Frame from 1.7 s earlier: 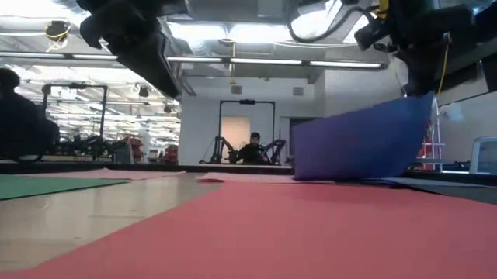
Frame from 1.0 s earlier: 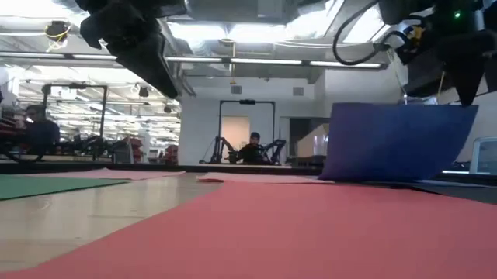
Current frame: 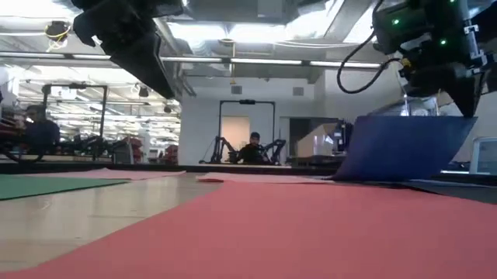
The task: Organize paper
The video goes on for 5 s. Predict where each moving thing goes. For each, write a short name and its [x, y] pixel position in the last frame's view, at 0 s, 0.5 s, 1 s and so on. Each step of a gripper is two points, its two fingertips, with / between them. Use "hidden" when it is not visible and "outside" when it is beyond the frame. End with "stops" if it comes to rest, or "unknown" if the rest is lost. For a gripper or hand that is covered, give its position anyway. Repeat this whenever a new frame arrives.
blue paper sheet: [403, 152] [401, 161] [398, 171] [396, 181] [398, 181] stops
left gripper: [169, 99]/[175, 96] [163, 99]/[168, 96] [156, 98]/[162, 95] [149, 98]/[155, 95] stops
right gripper: [467, 118]/[471, 118] [418, 134]/[422, 134] [369, 150]/[374, 149] [320, 167]/[325, 165] [318, 179]/[322, 178] [326, 173]/[330, 173] [332, 170]/[337, 169] [350, 181]/[355, 181] [355, 181]/[359, 181] [353, 179]/[357, 179] [342, 181]/[347, 181]

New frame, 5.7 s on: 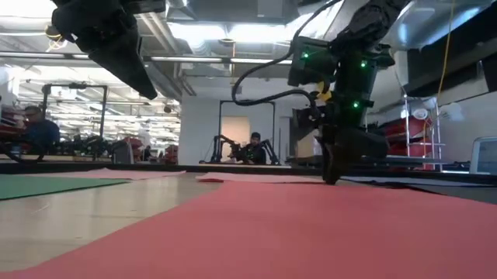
pink paper sheet: [260, 178] [260, 175] [258, 168] [254, 162] [252, 160] [252, 160] [248, 157] [243, 154] [237, 150] [231, 146] [203, 133]
left gripper: [151, 99]/[157, 96] [152, 99]/[157, 96] [153, 99]/[158, 95] [154, 105]/[159, 102] [146, 113]/[151, 110] [166, 115]/[175, 113] [197, 129]/[202, 124] [217, 144]/[222, 139] [215, 140]/[219, 135] [213, 135]/[216, 131] [184, 112]/[187, 109]
right gripper: [327, 184]/[332, 184] [316, 173]/[321, 173] [294, 146]/[299, 146] [279, 127]/[283, 127] [277, 122]/[281, 122] [276, 121]/[280, 122] [266, 116]/[270, 117] [258, 110]/[262, 112] [257, 107]/[261, 109] [256, 104]/[260, 106] [262, 97]/[266, 99]

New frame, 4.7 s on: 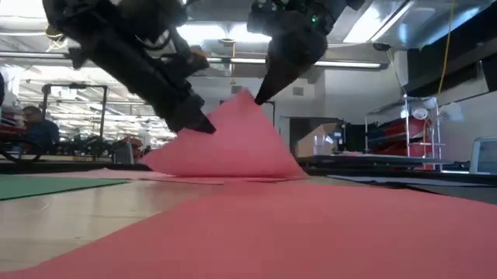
pink paper sheet: [229, 144] [185, 126] [161, 128] [143, 132] [125, 135] [107, 138] [116, 148] [120, 150] [109, 155] [106, 162] [103, 169]
pink paper sheet: [216, 179] [207, 178] [208, 178] [230, 178] [235, 177] stops
left gripper: [212, 133]/[215, 129] [165, 98]/[169, 95] [140, 102]/[143, 99] [122, 110]/[125, 107] [98, 123]/[101, 121] [73, 138]/[77, 136] [95, 150]/[99, 147] [101, 152]/[105, 150] [108, 156]/[112, 152] [124, 157]/[129, 153] [141, 158]/[146, 154]
right gripper: [256, 102]/[259, 105] [266, 93]/[270, 95] [250, 166]/[254, 168] [277, 182]/[281, 183] [285, 181]/[289, 183] [284, 181]/[288, 182] [283, 181]/[288, 182] [284, 181]/[289, 182] [287, 181]/[291, 183] [289, 177]/[293, 179] [291, 174]/[295, 176]

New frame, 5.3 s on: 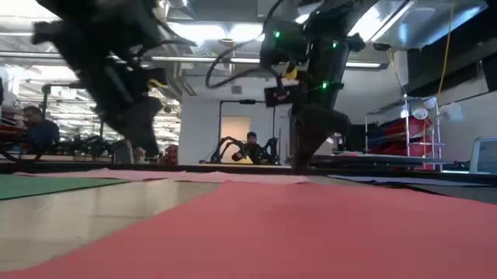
left gripper: [151, 158]/[157, 155] [167, 166]/[172, 163] [183, 174]/[188, 172] [180, 175]/[184, 173] [172, 174]/[175, 173] [177, 174]/[180, 172] [182, 174]/[185, 172] [174, 170]/[178, 169] [160, 166]/[164, 165] [118, 160]/[123, 159] [96, 168]/[101, 167]
right gripper: [293, 172]/[297, 174] [296, 160]/[300, 162] [300, 148]/[304, 150] [302, 146]/[306, 148] stops

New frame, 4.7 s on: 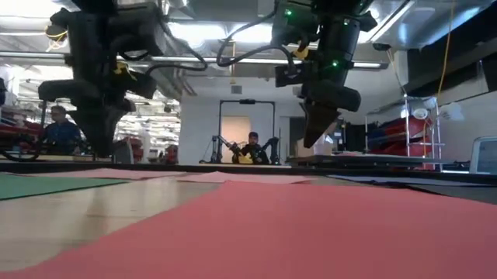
pink paper sheet: [243, 177] [243, 177] [243, 177] [243, 177] [243, 177] [243, 177] [243, 177] [247, 175] [243, 162] [237, 162] [237, 177]
left gripper: [102, 158]/[106, 157] [92, 175]/[97, 175] [91, 179]/[96, 179] [94, 177]/[99, 177] [100, 175]/[104, 175] [116, 171]/[120, 170] [131, 169]/[136, 168] [146, 165]/[150, 164] [184, 147]/[189, 144] [205, 136]/[209, 133] [207, 136]/[211, 132]
right gripper: [304, 146]/[308, 148] [304, 146]/[308, 148] [304, 146]/[309, 148] [304, 143]/[309, 145] [308, 143]/[314, 145] [320, 157]/[328, 163] [314, 168]/[323, 183] [301, 169]/[307, 177] [277, 139]/[281, 143] [266, 120]/[269, 124] [266, 122]/[270, 126]

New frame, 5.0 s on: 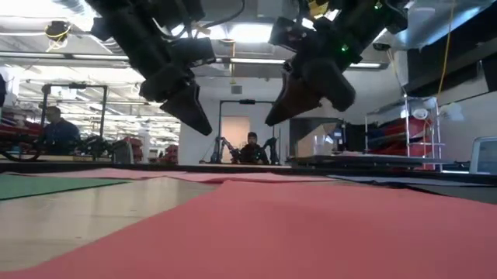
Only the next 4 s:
pink paper sheet: [237, 177] [237, 177] [237, 177] [234, 174] [231, 170] [231, 170] [228, 163] [224, 156] [206, 143]
left gripper: [207, 136]/[211, 132] [193, 143]/[198, 141] [189, 146]/[193, 143] [186, 145]/[191, 142] [187, 146]/[193, 142] [201, 149]/[207, 145] [200, 134]/[205, 130] [200, 120]/[204, 116] [183, 93]/[186, 90]
right gripper: [266, 122]/[270, 126] [254, 164]/[257, 168] [248, 176]/[250, 181] [248, 176]/[250, 181] [249, 176]/[252, 181] [249, 176]/[252, 181] [250, 156]/[252, 160] [250, 136]/[253, 139] [259, 114]/[263, 117]

